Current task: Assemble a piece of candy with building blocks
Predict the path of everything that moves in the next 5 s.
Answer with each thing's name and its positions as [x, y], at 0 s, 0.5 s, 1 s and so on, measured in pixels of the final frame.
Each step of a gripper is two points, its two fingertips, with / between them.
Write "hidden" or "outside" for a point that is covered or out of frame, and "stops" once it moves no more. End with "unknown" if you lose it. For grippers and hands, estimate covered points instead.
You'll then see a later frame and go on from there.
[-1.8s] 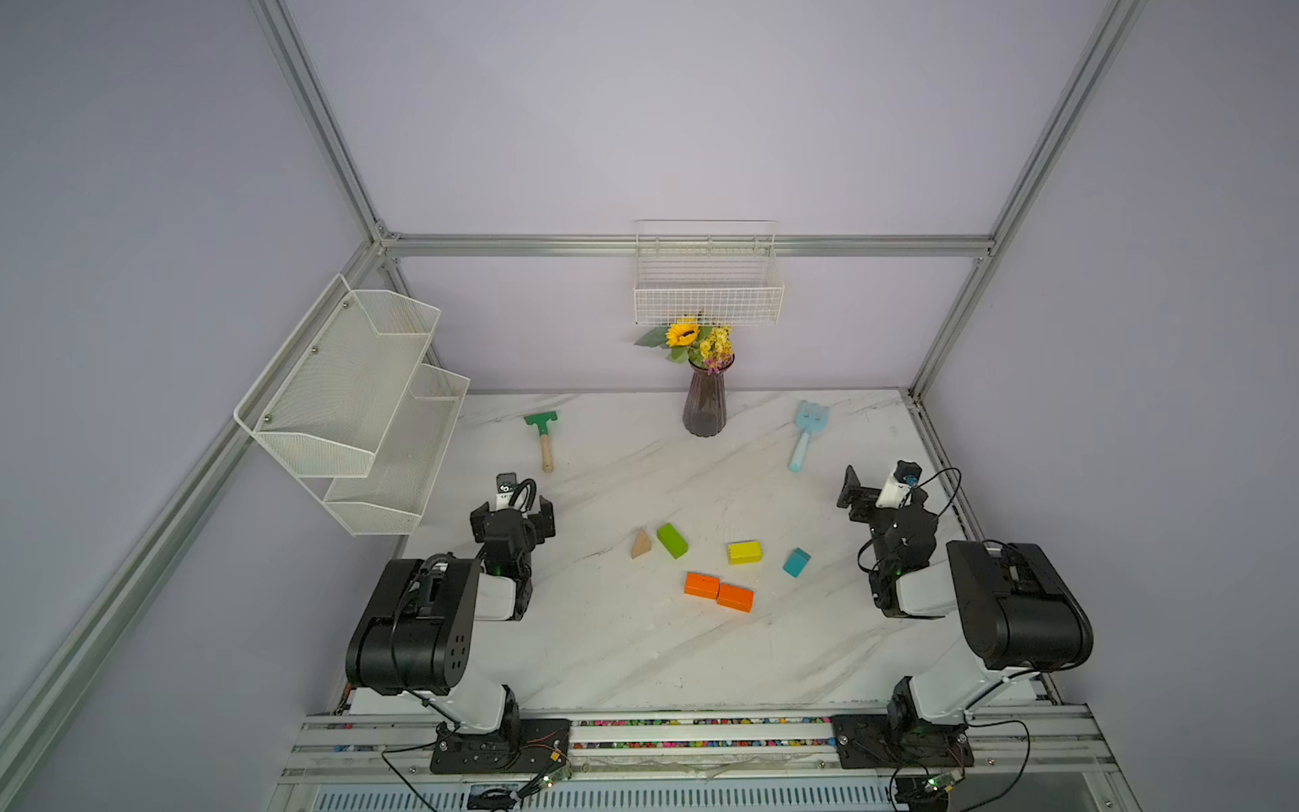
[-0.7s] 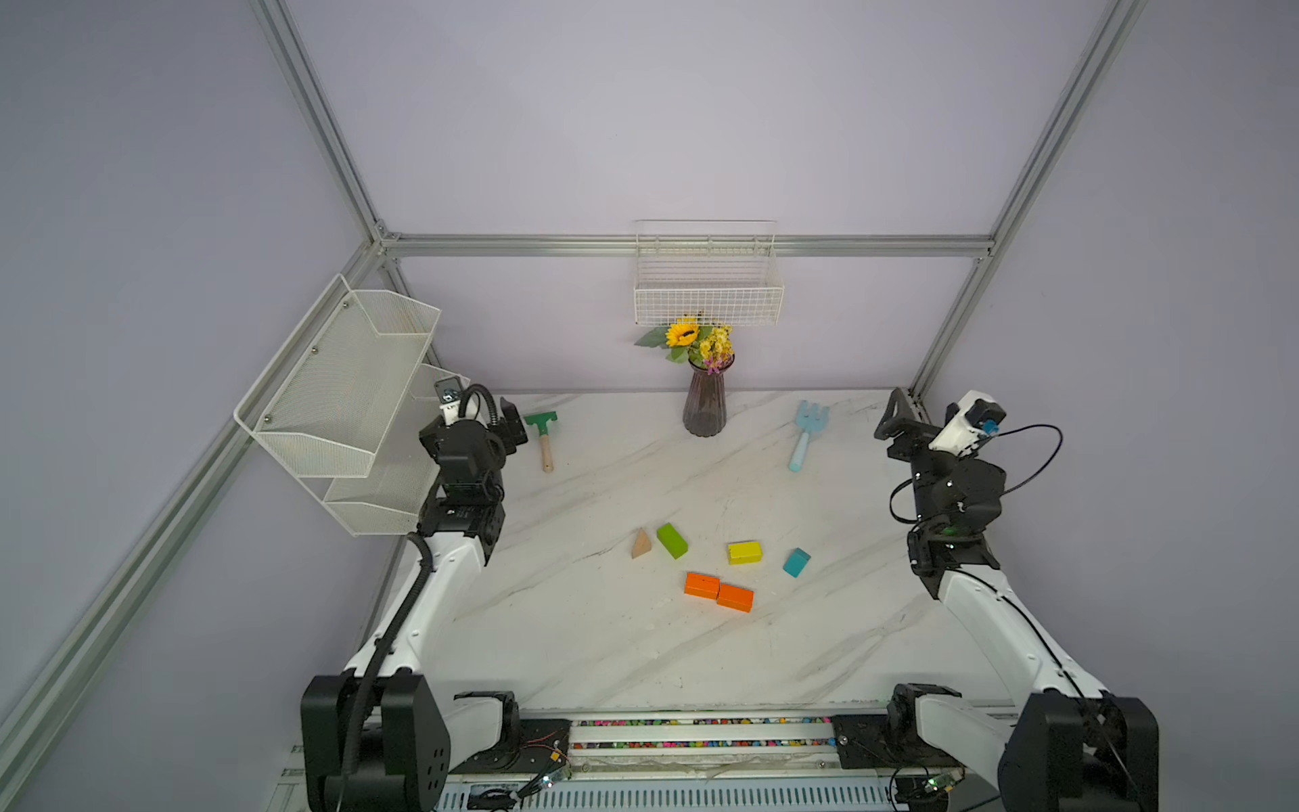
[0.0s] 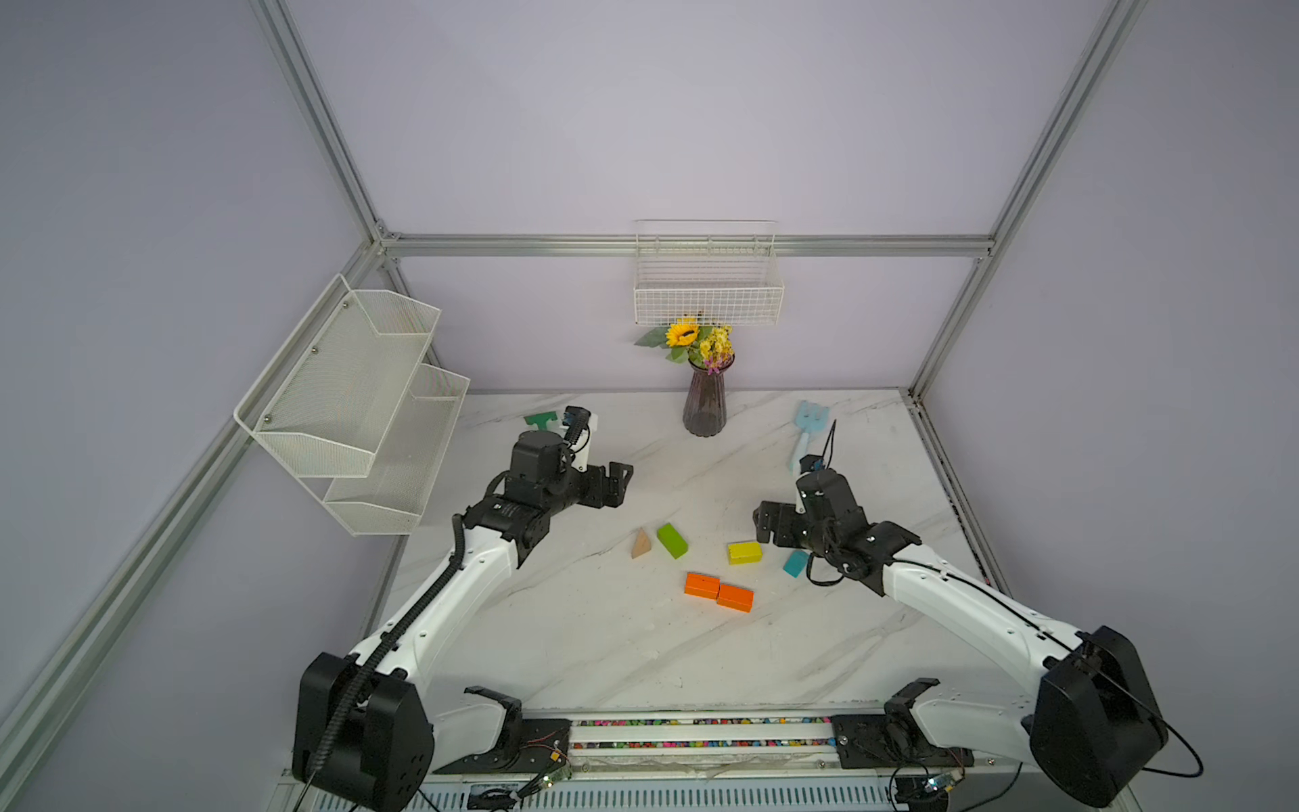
yellow block: [745, 550] hidden hidden hidden [742, 546] [736, 536] [731, 527] [731, 526] hidden [731, 526] [731, 526]
robot's left gripper: [587, 461]/[631, 469] [627, 472]/[669, 486] [628, 476]/[671, 491] [625, 481]/[667, 495] [625, 482]/[668, 496] [624, 483]/[666, 497] [617, 491]/[660, 505] [603, 473]/[651, 486] [589, 484]/[637, 492] stops
robot's right gripper: [756, 514]/[802, 519] [729, 557]/[776, 556] [721, 534]/[765, 532] [728, 529]/[751, 526] [752, 556]/[754, 556] [733, 544]/[734, 543] [720, 520]/[748, 513] [716, 591]/[741, 578] [731, 602]/[745, 591] [704, 523]/[716, 512] [697, 504]/[704, 491]

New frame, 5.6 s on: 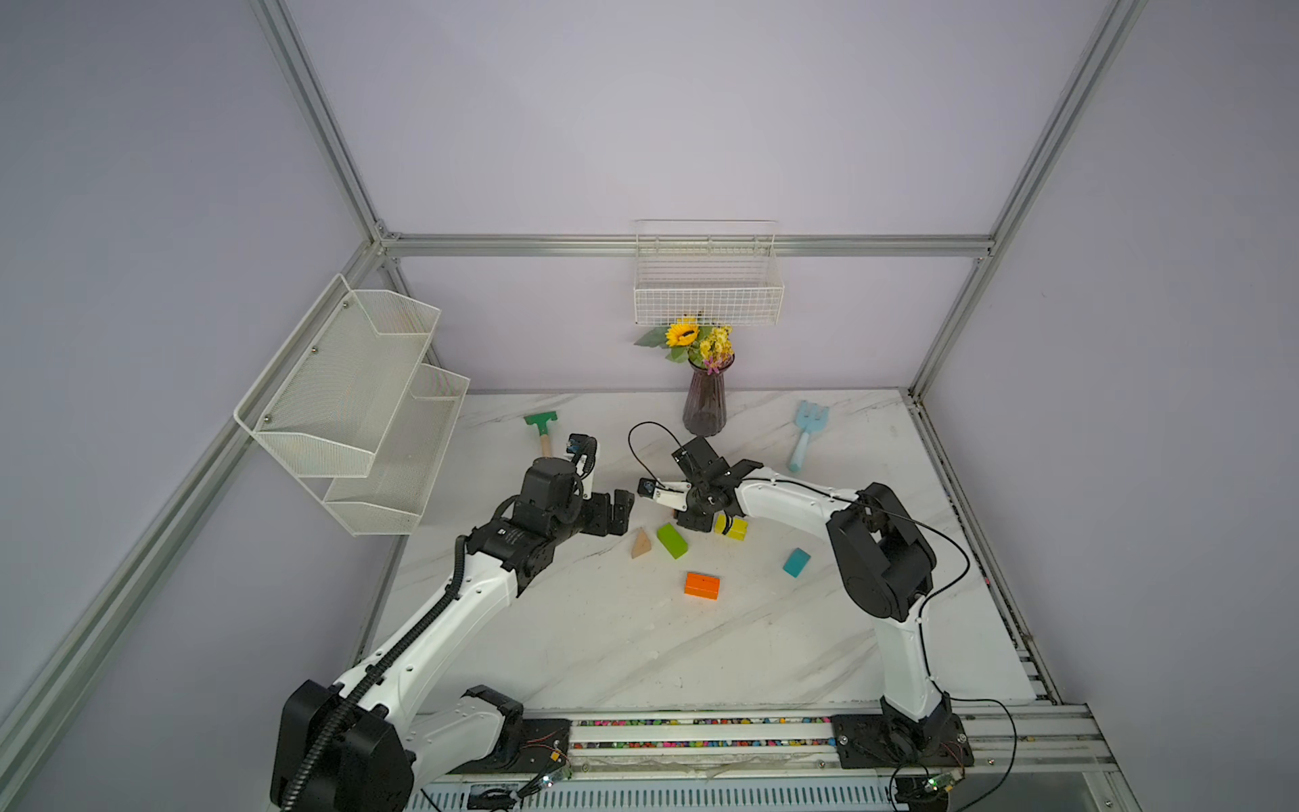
robot's left gripper: [584, 491]/[633, 498] [583, 491]/[632, 498] [589, 493]/[631, 500] [652, 547]/[653, 547] [681, 614]/[681, 614] [690, 605]/[691, 606] [697, 581]/[698, 582] [702, 574]/[703, 574] [685, 589]/[686, 589] stops
robot's right gripper: [678, 517]/[681, 503] [673, 527]/[680, 500] [725, 438]/[746, 415] [737, 467]/[738, 466] [731, 489]/[732, 488] [739, 521]/[740, 521] [737, 522]/[738, 522] [733, 540]/[734, 539] [743, 556]/[744, 556] [722, 573]/[723, 573] [699, 549]/[700, 549]

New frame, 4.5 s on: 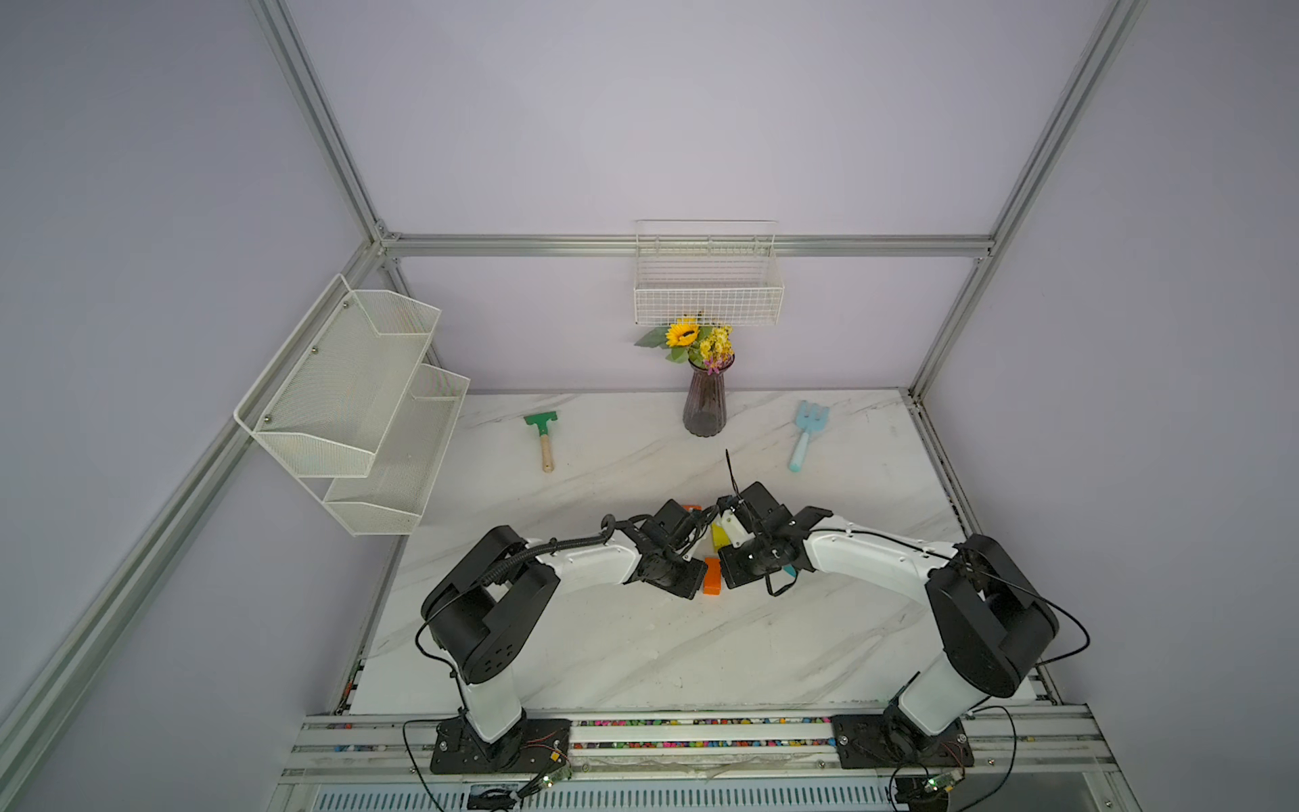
yellow block: [721, 534] hidden hidden [721, 534] [719, 538] [727, 553] [729, 556] stops
robot's left gripper: [696, 585]/[697, 585] [690, 581]/[692, 581] [695, 539]/[696, 540] [668, 587]/[669, 588] [685, 600]/[686, 600] [698, 590]/[699, 591] [695, 588]/[696, 588] [685, 580]/[686, 581] [694, 578]/[695, 578] [687, 569]/[688, 570] [586, 472]/[634, 476]
robot's right gripper: [722, 573]/[723, 573] [699, 549]/[700, 549] [723, 495]/[725, 495] [737, 504]/[738, 504] [714, 514]/[715, 513] [706, 534]/[707, 533] [722, 512]/[723, 512] [734, 540]/[735, 540] [718, 548]/[719, 547] [725, 486]/[734, 483] [802, 386]/[804, 386]

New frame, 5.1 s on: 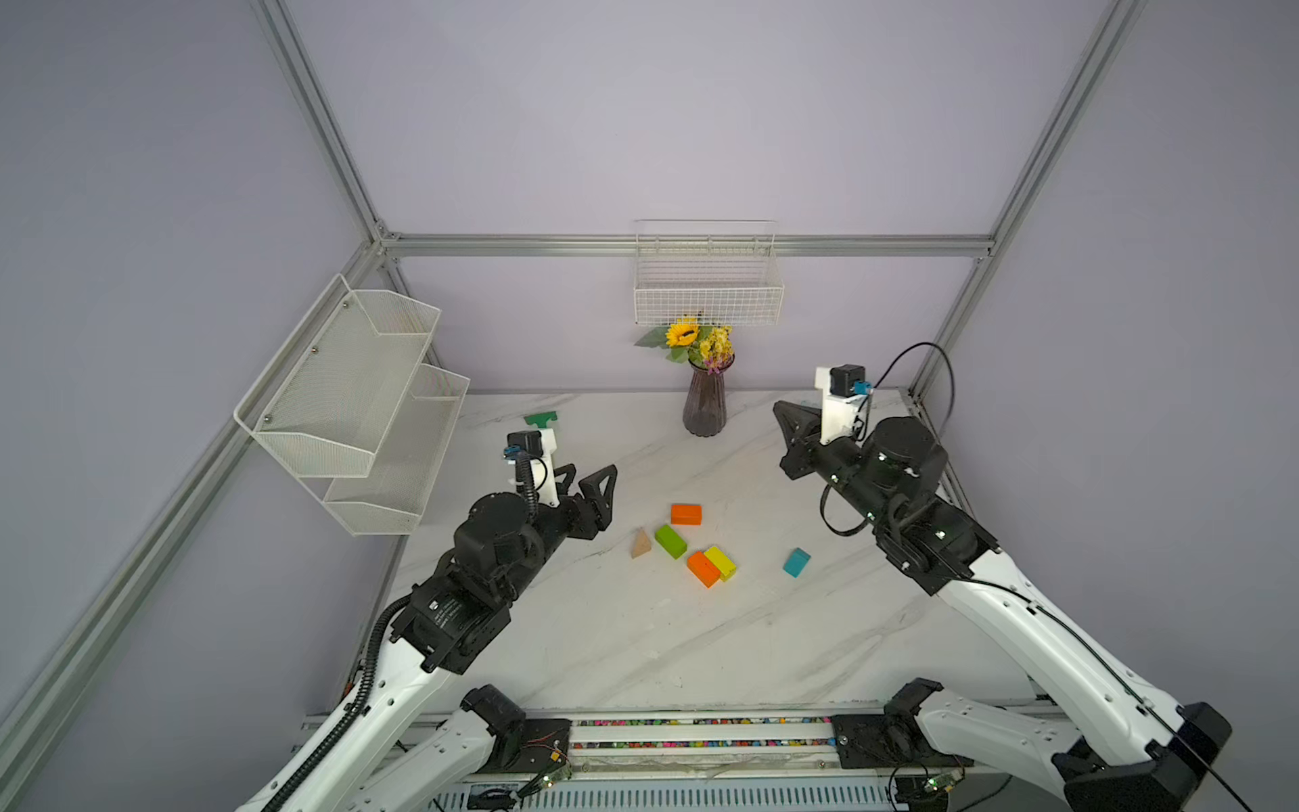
robot's left gripper: [581, 468]/[619, 470] [666, 520]/[667, 520] [695, 551]/[696, 552] [701, 544]/[702, 544] [700, 547]/[701, 547] [684, 544]/[685, 544] [654, 535]/[655, 535] [657, 542]/[658, 542] [661, 558]/[662, 557] [670, 553]/[671, 553] [671, 552]/[672, 551]
robot's right gripper: [775, 406]/[777, 406] [759, 540]/[760, 540] [746, 577]/[747, 577] [739, 577]/[740, 577] [730, 573]/[731, 573] [736, 570]/[737, 570] [701, 477]/[702, 477] [693, 481]/[694, 481] [687, 506]/[687, 506] stops

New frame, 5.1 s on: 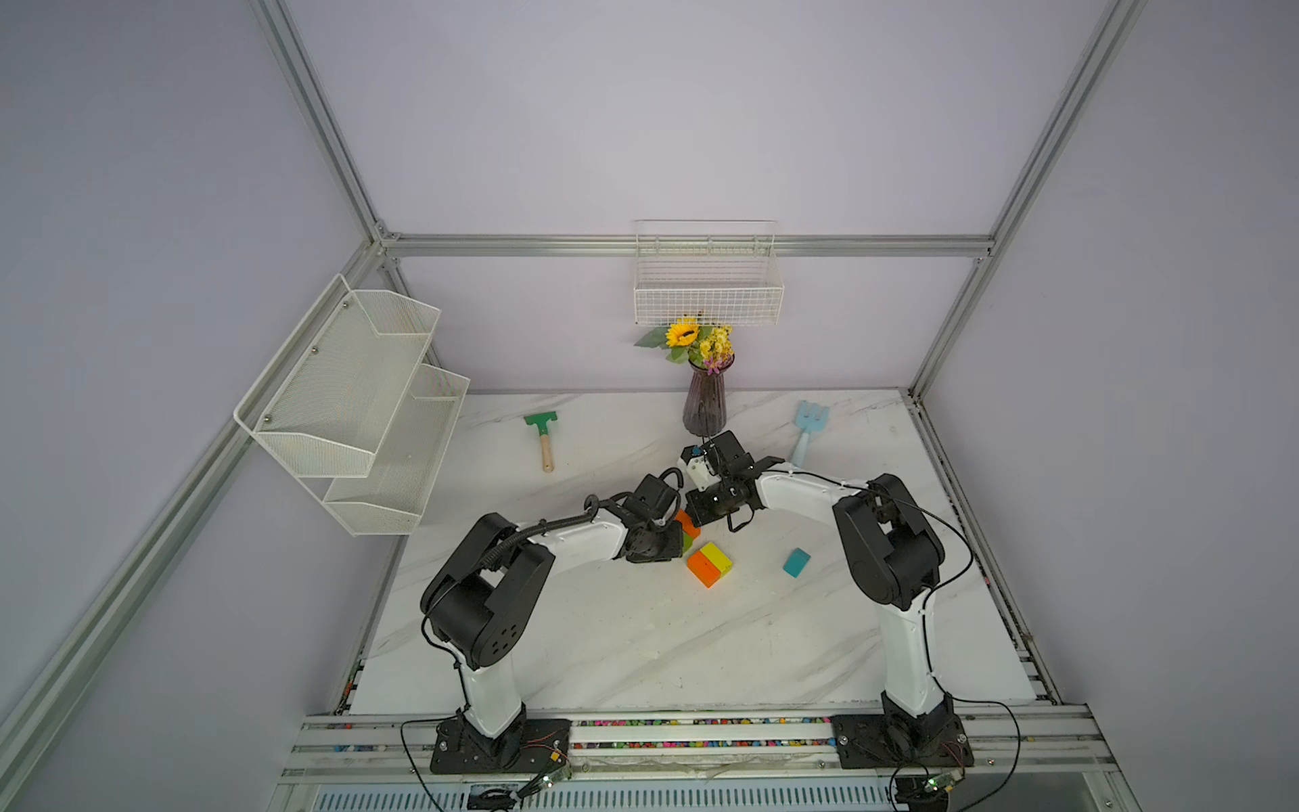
robot's left gripper: [671, 549]/[673, 549] [671, 549]/[672, 549] [671, 550]/[672, 550] [681, 556]/[682, 556] [681, 558]/[682, 557] [680, 557]/[681, 557] [674, 528]/[680, 528] [642, 529]/[644, 528] stops

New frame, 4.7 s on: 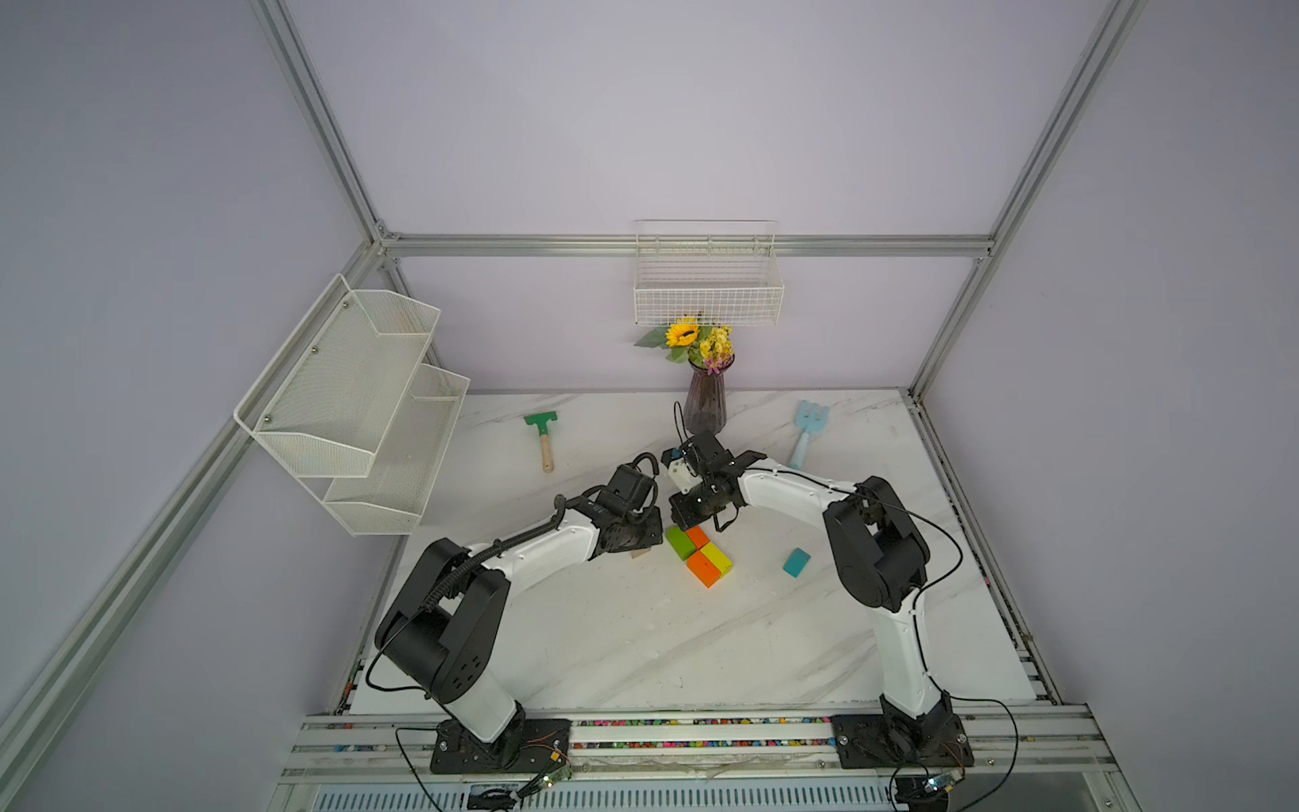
robot's left gripper: [649, 532]/[650, 532] [650, 532]/[651, 532] [639, 531]/[641, 531] [638, 532]/[639, 532] [639, 536]/[640, 536] [662, 543]/[664, 543] [671, 549]/[672, 549] [672, 552]/[673, 552] [673, 554]/[674, 554] [664, 544]/[665, 544] [642, 541]/[643, 541]
robot's right gripper: [672, 519]/[673, 519] [671, 521]/[671, 520] [656, 510]/[657, 509] [660, 532]/[661, 531] [657, 512]/[658, 512] [709, 502]/[710, 502] [695, 512]/[696, 511] [694, 518]/[695, 518] [694, 520]/[695, 520] [723, 505]/[724, 505] [742, 598]/[743, 598]

